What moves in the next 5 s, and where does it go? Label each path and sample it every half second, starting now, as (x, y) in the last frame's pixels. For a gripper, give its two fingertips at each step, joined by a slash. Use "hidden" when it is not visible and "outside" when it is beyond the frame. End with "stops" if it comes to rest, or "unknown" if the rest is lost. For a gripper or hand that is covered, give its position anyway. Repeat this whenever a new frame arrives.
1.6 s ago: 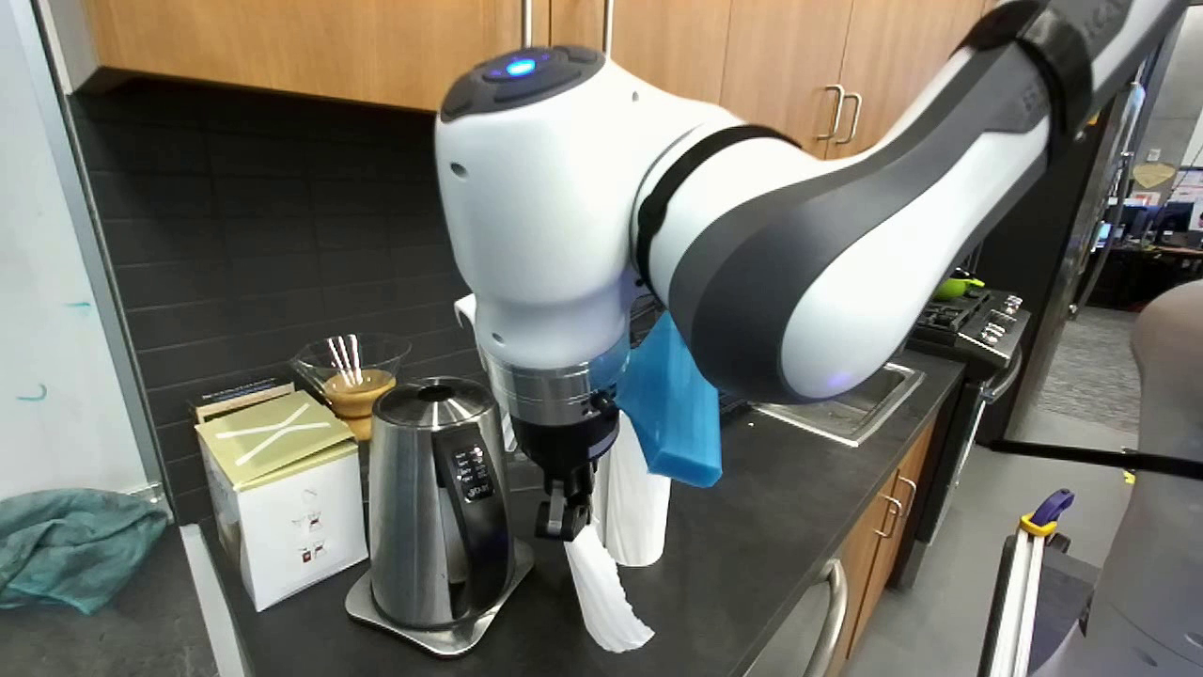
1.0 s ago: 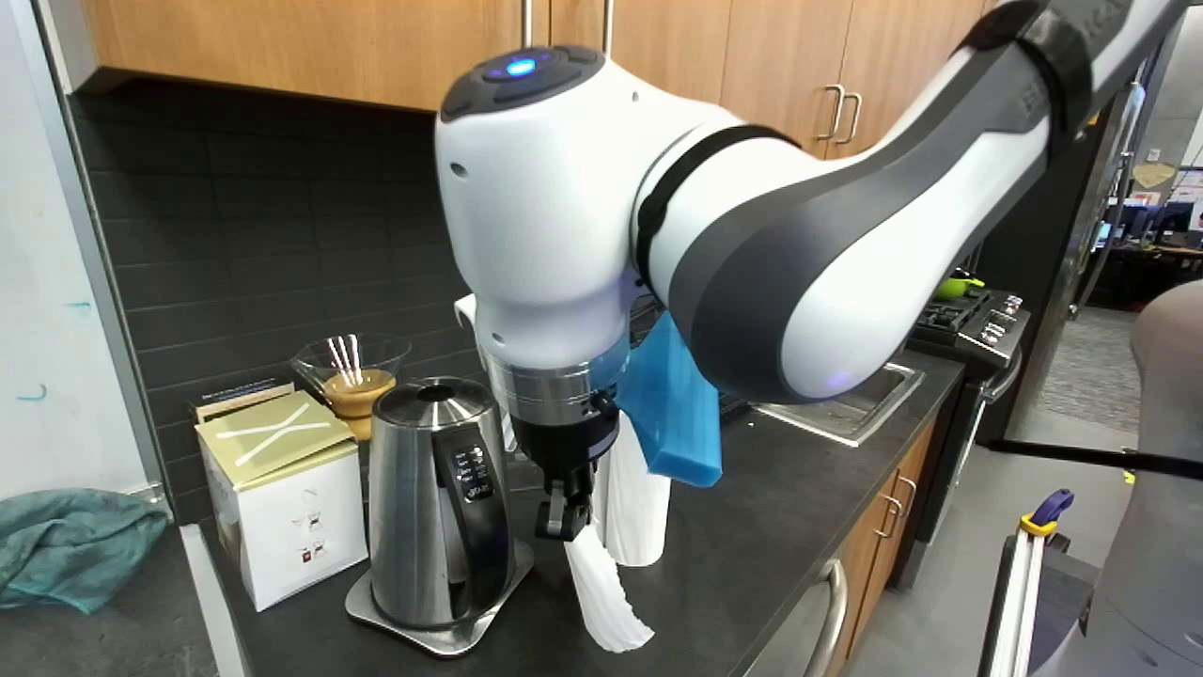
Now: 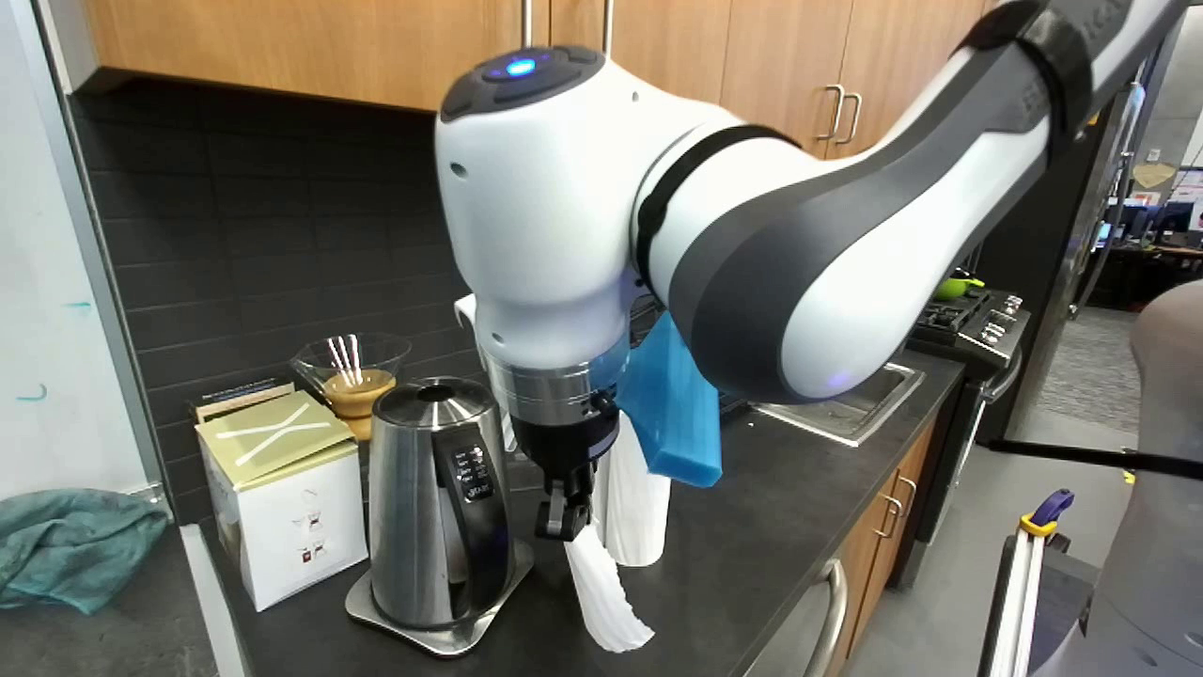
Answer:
white paper towel roll: (622, 510) (622, 510) (622, 510) (622, 510) (619, 513) (613, 519) (605, 526) (587, 530) (573, 532) stops
black two-finger gripper: (571, 536)/(573, 528) (571, 536)/(573, 528) (572, 536)/(574, 529) (573, 538)/(575, 530) (570, 554)/(574, 545) (563, 595)/(566, 584) (557, 618)/(561, 606) (543, 640)/(547, 628) (532, 656)/(536, 643) stops

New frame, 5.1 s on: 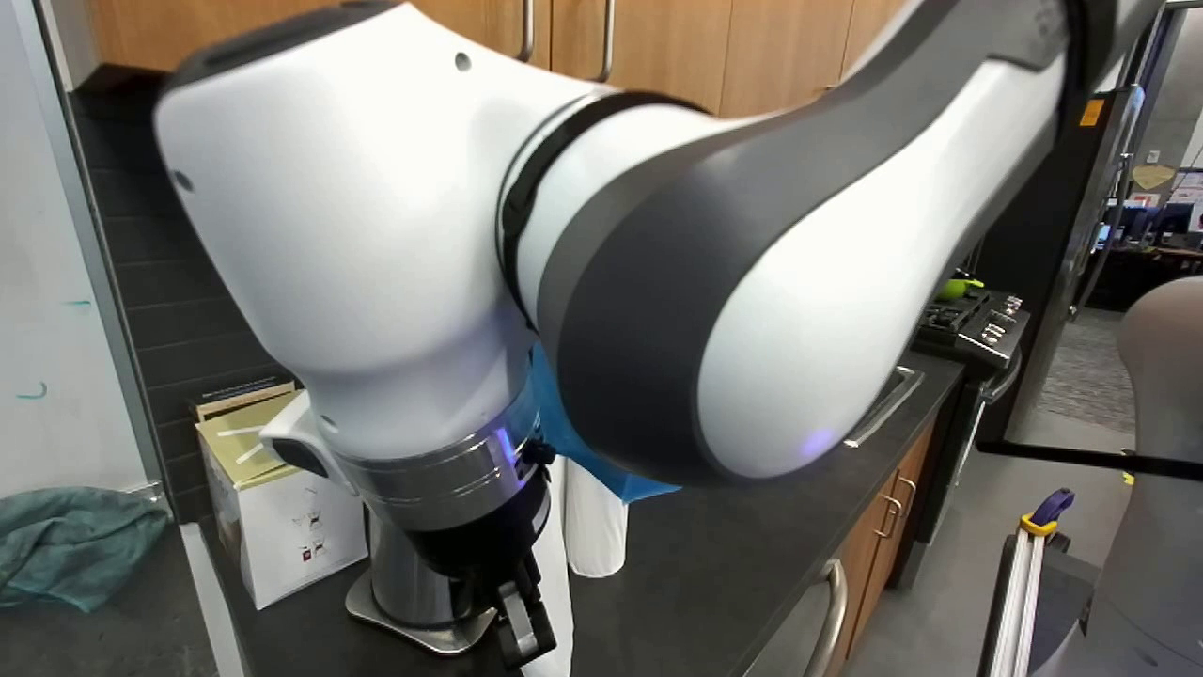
black two-finger gripper: (532, 656)/(536, 643) (532, 656)/(536, 643) (532, 656)/(536, 643) (532, 656)/(536, 643) (532, 656)/(536, 643) (532, 656)/(536, 643) (532, 656)/(536, 643) (533, 659)/(537, 642) (535, 666)/(541, 632) (538, 673)/(545, 605) (539, 675)/(547, 592)

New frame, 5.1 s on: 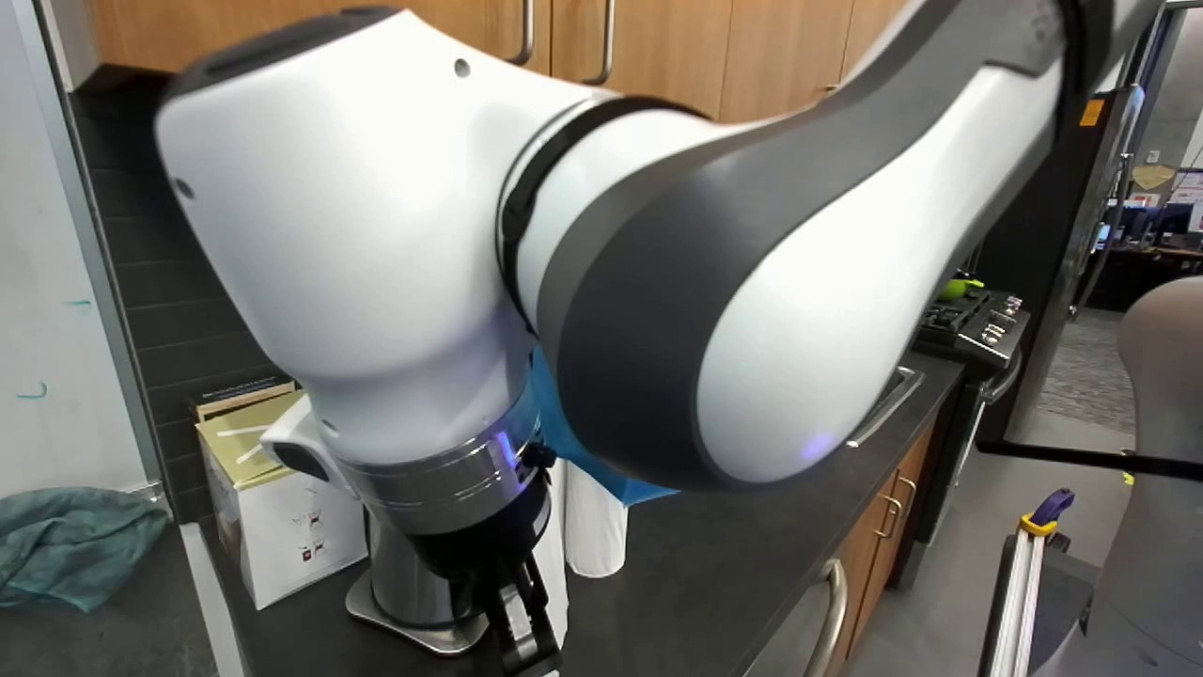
white paper towel roll: (573, 532) (578, 535) (590, 541) (600, 543) stops
black two-finger gripper: (539, 675)/(547, 592) (544, 675)/(551, 594) (580, 666)/(584, 572) (640, 622)/(634, 533) (677, 581)/(669, 501) (686, 550)/(689, 482) (683, 514)/(695, 458) (669, 475)/(683, 430) (662, 435)/(679, 402) (663, 428)/(681, 397) (664, 424)/(683, 394)

